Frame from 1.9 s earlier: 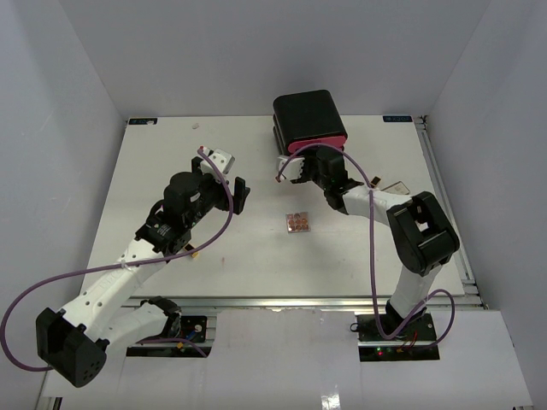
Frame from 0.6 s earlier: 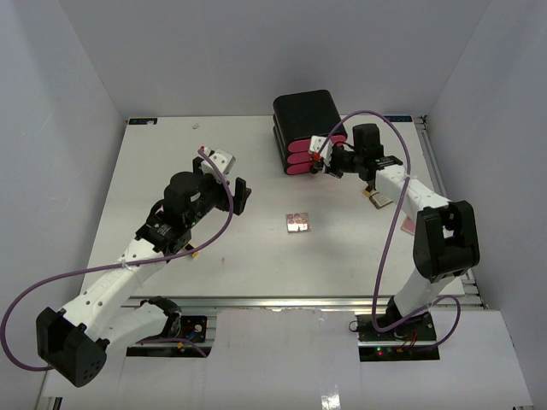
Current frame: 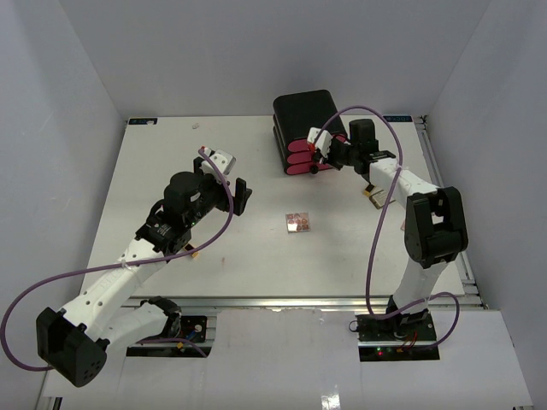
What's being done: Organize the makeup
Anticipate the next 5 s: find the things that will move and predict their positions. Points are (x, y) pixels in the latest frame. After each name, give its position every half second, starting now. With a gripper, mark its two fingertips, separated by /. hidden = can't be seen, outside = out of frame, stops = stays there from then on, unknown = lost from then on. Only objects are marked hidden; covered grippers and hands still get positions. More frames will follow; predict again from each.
pink middle drawer with black knob: (311, 141) (311, 141) (311, 141) (311, 141) (311, 141) (313, 152) (318, 168) stops
robot's left gripper: (225, 175)/(251, 190) (225, 175)/(251, 190) (225, 175)/(251, 190) (225, 176)/(251, 190) (225, 177)/(251, 190) (224, 176)/(250, 190) (223, 175)/(249, 188) (223, 174)/(249, 188) (229, 177)/(254, 191) (237, 181)/(260, 196) (239, 181)/(261, 197)
robot's right gripper: (317, 158)/(318, 154) (319, 159)/(321, 153) (321, 164)/(335, 156) (314, 164)/(326, 166) (313, 156)/(321, 160) (315, 164)/(320, 166) (320, 186)/(325, 188) (318, 189)/(330, 190) (333, 212)/(344, 200) (363, 197)/(382, 192) (380, 185)/(402, 190)

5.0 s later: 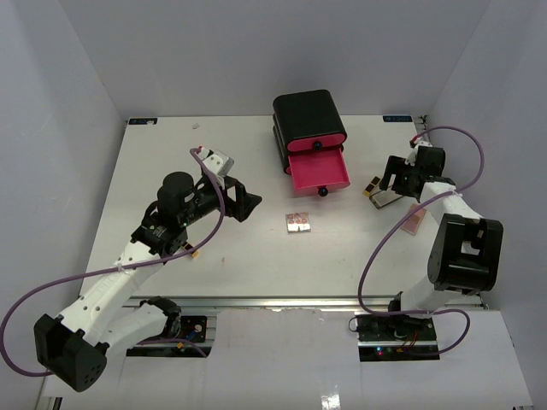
black and gold lipstick: (372, 186) (372, 186) (372, 186) (372, 189) (374, 182) (330, 159) (330, 164) (330, 173) stops
robot's left gripper: (239, 181)/(261, 197) (238, 180)/(260, 197) (237, 180)/(260, 196) (237, 180)/(259, 196) (236, 179)/(259, 195) (235, 179)/(258, 194) (234, 178)/(257, 193) (233, 178)/(256, 192) (229, 188)/(254, 192) (201, 231)/(215, 219) (182, 250)/(199, 232)
robot's right gripper: (380, 184)/(403, 190) (372, 174)/(390, 178) (368, 179)/(384, 183) (369, 181)/(375, 183) (372, 173)/(378, 174) (323, 160)/(327, 155) (323, 161)/(328, 158) (322, 163)/(331, 158) (331, 169)/(342, 160) (336, 189)/(344, 177) (342, 192)/(350, 180)

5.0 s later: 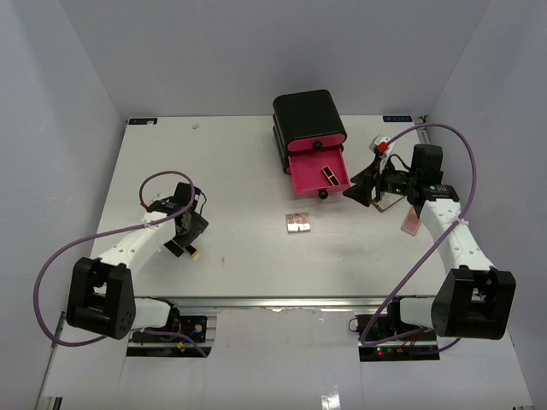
black and gold lipstick: (190, 249) (192, 248) (198, 242) (258, 209) (302, 184) (308, 174) (308, 178) (311, 182) stops
robot's left gripper: (182, 250)/(199, 232) (186, 251)/(194, 242) (198, 242)/(203, 237) (257, 214)/(263, 212) (302, 187)/(308, 186) (306, 176)/(312, 175) (304, 182)/(311, 181) (302, 183)/(315, 181) (288, 175)/(306, 178) (230, 191)/(254, 199) (220, 188)/(246, 198)
robot's right gripper: (342, 192)/(350, 180) (346, 192)/(354, 180) (346, 192)/(354, 181) (347, 192)/(354, 180) (350, 191)/(358, 180) (352, 190)/(360, 179) (353, 190)/(361, 179) (352, 192)/(360, 181) (349, 198)/(356, 186) (333, 231)/(331, 214) (324, 227)/(324, 223)

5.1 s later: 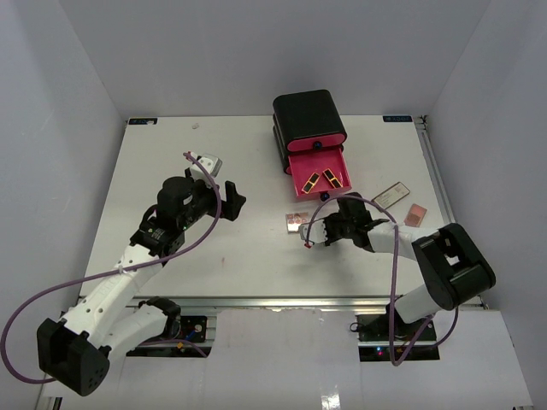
pink middle drawer with black knob: (320, 174) (319, 170) (315, 156) (312, 146) (311, 141) stops
black and gold lipstick: (332, 179) (331, 174) (327, 162) hidden hidden hidden hidden hidden hidden hidden hidden
black and gold lipstick: (311, 182) (310, 178) (307, 166) hidden hidden hidden hidden hidden hidden hidden hidden
robot's right gripper: (323, 225)/(322, 221) (324, 204)/(324, 200) (316, 182)/(316, 177) (311, 170)/(312, 163) (307, 182)/(308, 174) (312, 182)/(317, 172) (319, 183)/(328, 181) (315, 179)/(323, 183) (313, 170)/(318, 176) (312, 166)/(316, 171) (313, 167)/(315, 170)

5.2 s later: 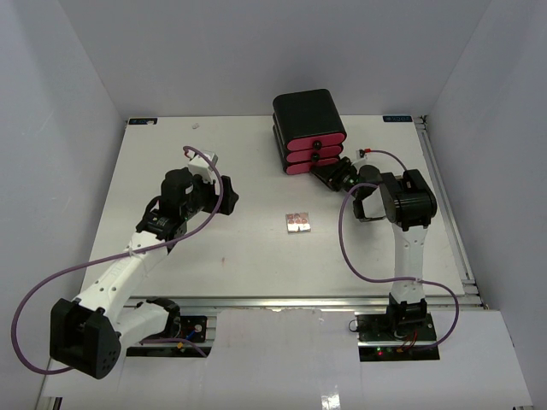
pink bottom drawer with black knob: (309, 153) (317, 175) (317, 179) stops
robot's left gripper: (212, 189)/(237, 195) (215, 189)/(240, 197) (227, 195)/(249, 204) (252, 212)/(272, 220) (277, 215)/(303, 215) (279, 216)/(305, 214) (285, 222)/(311, 221) (285, 222)/(309, 222) (286, 222)/(308, 222) (280, 221)/(302, 223) (313, 171)/(337, 170)
robot's right gripper: (314, 168)/(316, 172) (323, 191)/(325, 195) (324, 192)/(331, 200) (339, 192)/(351, 188) (361, 192)/(381, 179) (366, 195)/(386, 182) stops

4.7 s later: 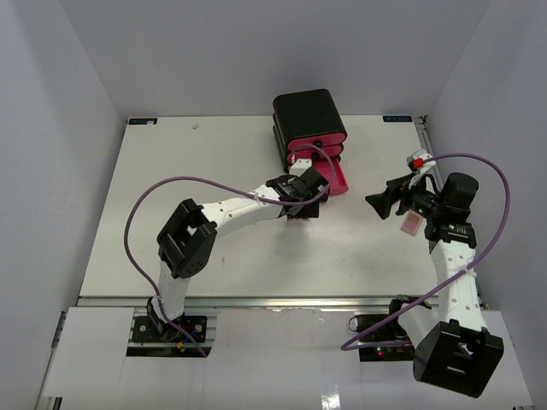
clear square eyeshadow palette: (298, 212) hidden (316, 175) hidden hidden hidden (321, 183) stops
robot's left gripper: (287, 209)/(310, 211) (316, 169)/(339, 167) (317, 169)/(339, 165) (318, 181)/(339, 178) (320, 181)/(341, 178) (319, 180)/(342, 178) (320, 176)/(345, 174) (312, 160)/(339, 161) (251, 185)/(276, 199) (240, 194)/(264, 211) (236, 191)/(260, 209)
robot's right gripper: (366, 196)/(386, 182) (369, 195)/(389, 182) (370, 195)/(391, 181) (370, 195)/(391, 181) (372, 194)/(394, 181) (375, 194)/(396, 181) (375, 194)/(396, 181) (378, 194)/(401, 184) (400, 198)/(427, 199) (402, 213)/(428, 220) (400, 217)/(426, 225)

